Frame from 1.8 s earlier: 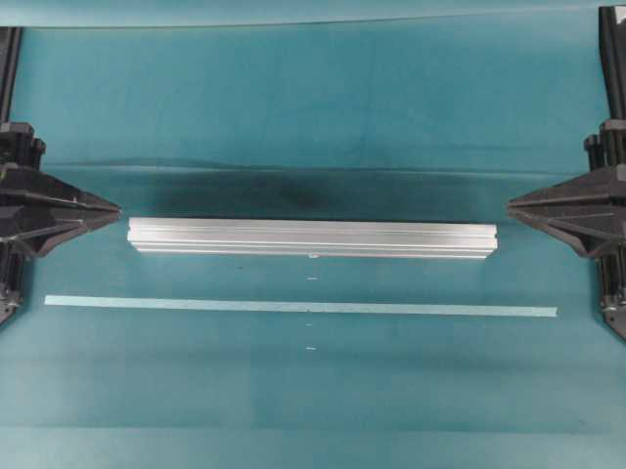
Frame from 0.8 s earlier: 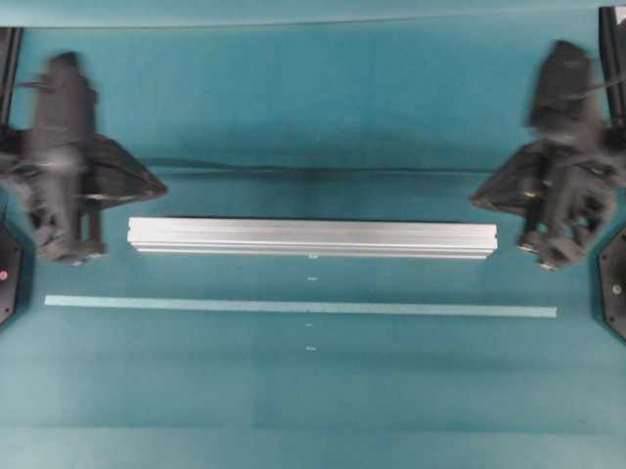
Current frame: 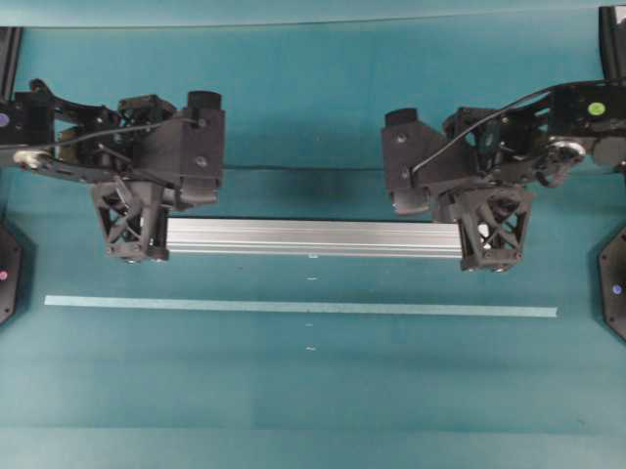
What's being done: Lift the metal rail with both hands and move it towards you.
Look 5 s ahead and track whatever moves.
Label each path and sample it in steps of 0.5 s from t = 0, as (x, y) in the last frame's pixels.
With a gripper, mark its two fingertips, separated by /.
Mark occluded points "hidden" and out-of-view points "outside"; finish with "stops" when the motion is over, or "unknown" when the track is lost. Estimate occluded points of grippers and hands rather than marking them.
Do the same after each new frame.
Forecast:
robot's left gripper: (217, 207)/(217, 207) (224, 205)/(223, 211) (222, 180)/(216, 249) (216, 191)/(213, 256) (219, 195)/(218, 257) (224, 198)/(223, 259) (226, 207)/(226, 265) (226, 208)/(226, 266) (222, 230)/(222, 251) stops
robot's right gripper: (432, 226)/(432, 226) (429, 223)/(428, 218) (419, 243)/(413, 178) (419, 256)/(420, 194) (410, 262)/(416, 204) (415, 273)/(419, 216) (413, 276)/(419, 220) (414, 269)/(421, 214) (414, 263)/(417, 239) (415, 262)/(417, 239) (414, 258)/(417, 235)

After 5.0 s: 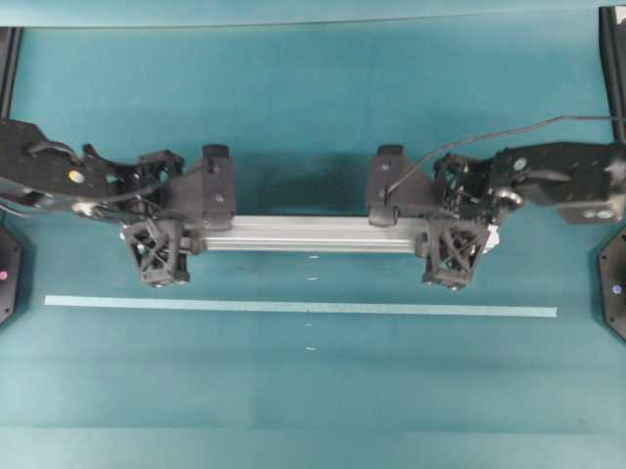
silver aluminium rail: (310, 234) (312, 207) (315, 181) (322, 159) (324, 148) (321, 168) (323, 205) (316, 235) (310, 261) (311, 278) (311, 284)
robot's left gripper: (219, 227)/(220, 248) (202, 202)/(202, 227) (190, 172)/(189, 201) (175, 150)/(176, 181) (179, 139)/(180, 172) (180, 147)/(181, 179) (194, 195)/(195, 222) (202, 227)/(204, 251) (203, 248)/(205, 271) (206, 267)/(208, 289) (203, 274)/(205, 295)
robot's right gripper: (414, 258)/(417, 234) (428, 237)/(431, 210) (463, 214)/(466, 184) (490, 201)/(493, 167) (493, 188)/(497, 153) (488, 192)/(491, 157) (461, 237)/(466, 207) (441, 257)/(445, 230) (423, 286)/(426, 260) (429, 299)/(431, 274) (423, 308)/(425, 283)

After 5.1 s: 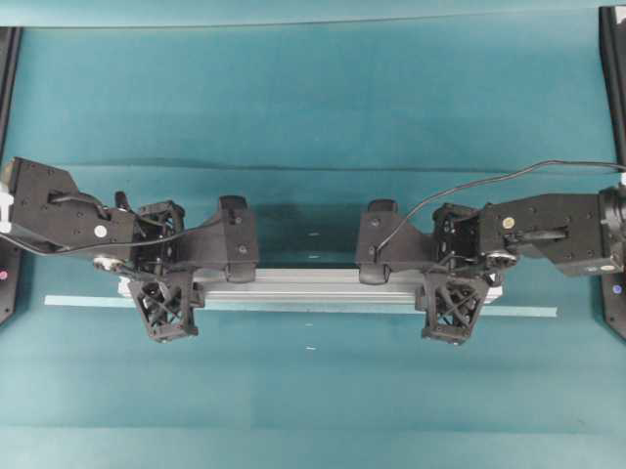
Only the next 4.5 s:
robot's left gripper: (203, 274)/(205, 296) (206, 275)/(208, 297) (209, 276)/(211, 297) (216, 276)/(217, 297) (214, 276)/(214, 297) (204, 258)/(207, 314) (206, 251)/(206, 310) (198, 225)/(196, 294) (173, 196)/(166, 274) (149, 181)/(140, 264)
robot's right gripper: (422, 308)/(425, 283) (421, 309)/(423, 285) (420, 306)/(423, 282) (421, 305)/(424, 281) (420, 305)/(423, 281) (419, 332)/(428, 276) (410, 313)/(420, 256) (407, 283)/(416, 219) (440, 255)/(444, 182) (493, 243)/(491, 165)

